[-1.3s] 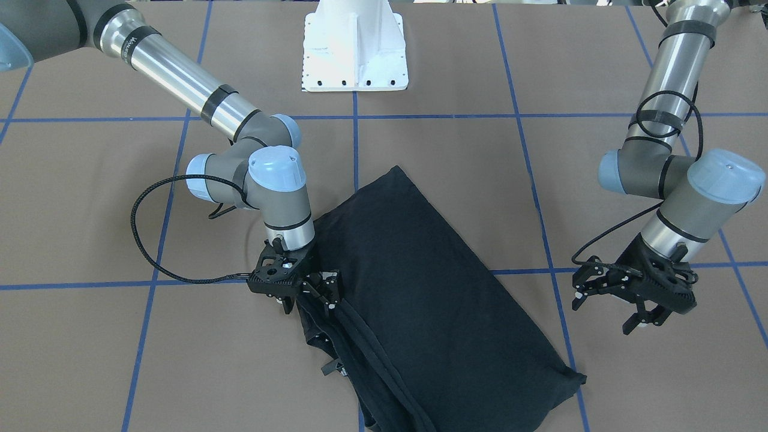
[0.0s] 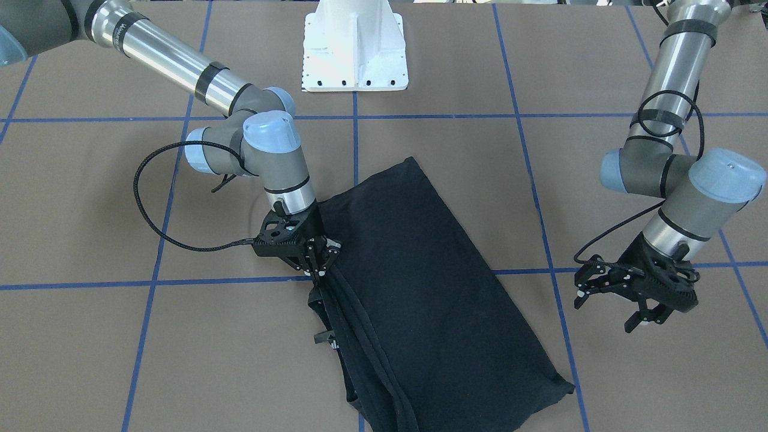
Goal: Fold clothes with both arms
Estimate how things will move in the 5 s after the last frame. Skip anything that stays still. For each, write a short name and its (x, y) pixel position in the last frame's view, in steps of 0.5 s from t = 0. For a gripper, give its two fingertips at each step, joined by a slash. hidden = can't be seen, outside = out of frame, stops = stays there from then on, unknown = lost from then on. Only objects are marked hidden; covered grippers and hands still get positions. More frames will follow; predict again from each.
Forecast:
black T-shirt: (425, 308) (414, 297) (404, 285) (395, 275) stops
robot's right gripper: (322, 287)/(320, 287) (320, 228)/(319, 228) (314, 206)/(312, 206) (322, 203)/(304, 205) (347, 179)/(305, 181) (338, 165)/(310, 170) (333, 155)/(311, 159) (321, 157)/(317, 158) (318, 158)/(318, 158) (323, 157)/(322, 157) (338, 155)/(311, 160)

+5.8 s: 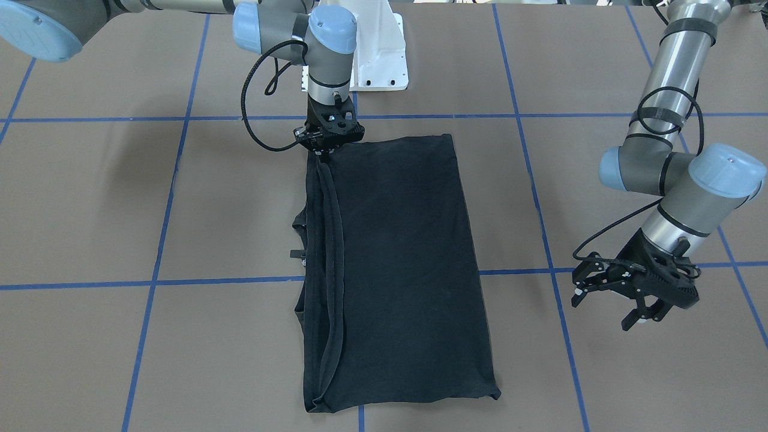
black T-shirt: (395, 275) (395, 275) (394, 274) (389, 271) (385, 268) stops
robot's left gripper: (621, 326)/(575, 304) (621, 326)/(575, 305) (621, 326)/(575, 305) (621, 326)/(574, 305) (613, 322)/(566, 302) (591, 306)/(547, 287) (591, 304)/(547, 286) (591, 304)/(547, 286) (591, 304)/(547, 285) (567, 282)/(525, 264) (512, 197)/(478, 181)
robot's right gripper: (325, 159)/(321, 160) (321, 159)/(321, 159) (299, 156)/(298, 156) (295, 151)/(288, 152) (305, 170)/(267, 174) (330, 220)/(285, 221) (341, 264)/(296, 265) (324, 276)/(279, 278) (276, 287)/(229, 291) (265, 255)/(215, 260) (289, 181)/(242, 184)

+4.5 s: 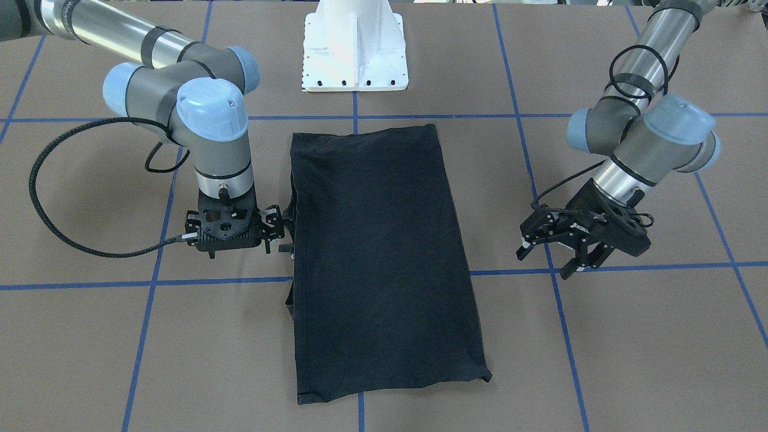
robot's left gripper: (566, 281)/(525, 263) (511, 196)/(478, 180) (472, 141)/(443, 130) (444, 139)/(417, 137) (436, 136)/(412, 136) (437, 135)/(412, 135) (438, 136)/(414, 136) (436, 137)/(415, 138) (425, 139)/(422, 139) stops
robot's right gripper: (265, 254)/(215, 259) (289, 180)/(242, 183) (305, 149)/(263, 153) (306, 146)/(265, 150) (306, 145)/(265, 150) (306, 145)/(265, 150) (307, 145)/(265, 150) (307, 145)/(266, 149) (310, 144)/(270, 148) (314, 158)/(276, 159) (316, 174)/(280, 176)

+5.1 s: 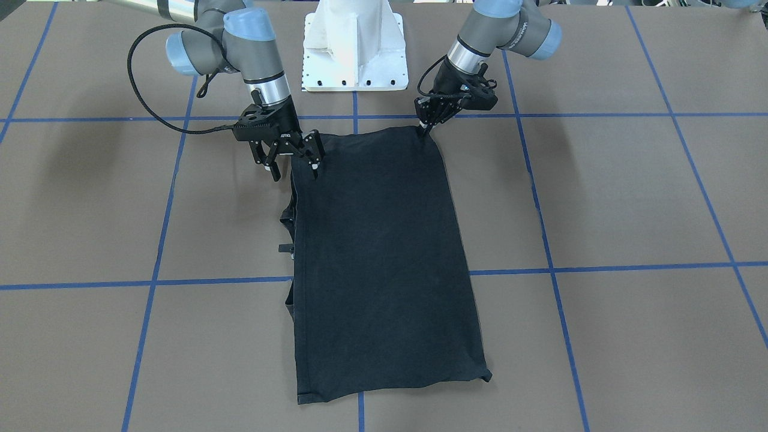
black T-shirt: (382, 266) (382, 266) (382, 266) (382, 266) (382, 266) (367, 246) (351, 224) (336, 203) (332, 228) (328, 249) (325, 260)
robot's left gripper: (422, 137)/(421, 137) (422, 138)/(421, 138) (422, 137)/(421, 137) (423, 138)/(422, 138) (422, 137)/(422, 137) (419, 115)/(418, 115) (418, 83)/(418, 83) (401, 98)/(401, 98) (407, 158)/(406, 158) (411, 230)/(410, 230) (400, 283)/(399, 284)
robot's right gripper: (315, 177)/(280, 179) (313, 187)/(283, 188) (314, 195)/(290, 195) (311, 197)/(292, 198) (304, 196)/(302, 196) (289, 154)/(287, 154) (284, 117)/(282, 118) (280, 126)/(278, 127) (279, 167)/(278, 167) (274, 211)/(272, 211) (263, 262)/(261, 262)

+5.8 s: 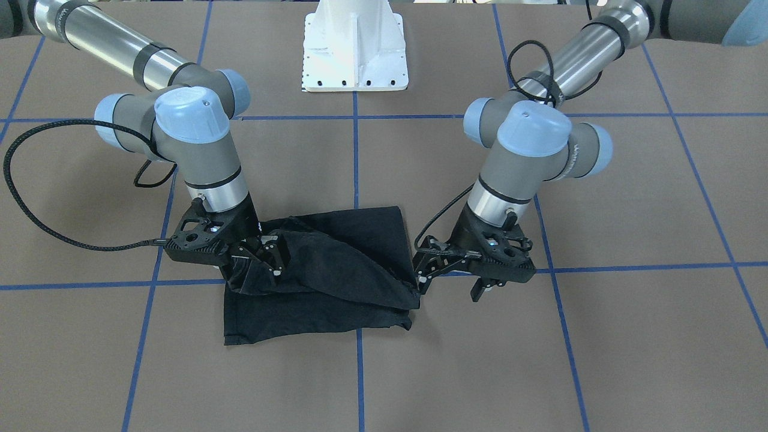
robot's left gripper: (463, 301)/(418, 296) (507, 281)/(461, 270) (513, 279)/(466, 268) (518, 277)/(472, 267) (521, 275)/(476, 265) (521, 275)/(476, 265) (521, 275)/(475, 265) (521, 275)/(475, 265) (523, 270)/(477, 259) (527, 264)/(481, 253) (527, 263)/(482, 252)
robot's right gripper: (272, 285)/(235, 280) (320, 248)/(274, 248) (338, 228)/(297, 233) (331, 232)/(300, 237) (317, 250)/(293, 254) (303, 269)/(300, 269) (288, 314)/(288, 314) (320, 281)/(320, 281) (345, 224)/(338, 224) (338, 222)/(338, 222) (336, 240)/(336, 240)

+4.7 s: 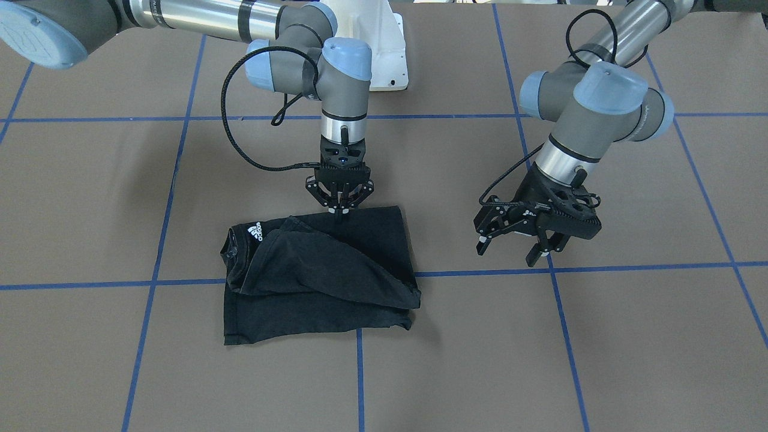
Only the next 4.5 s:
robot's left gripper: (527, 263)/(482, 253) (527, 263)/(482, 252) (527, 263)/(482, 252) (527, 263)/(481, 252) (526, 261)/(480, 250) (535, 246)/(487, 233) (613, 219)/(557, 203) (732, 194)/(673, 178) outside outside
robot's right gripper: (336, 227)/(336, 227) (335, 244)/(335, 244) (310, 276)/(310, 276) (289, 336)/(289, 336) (258, 376)/(258, 376) (227, 367)/(216, 368) (121, 296)/(68, 303) outside outside outside

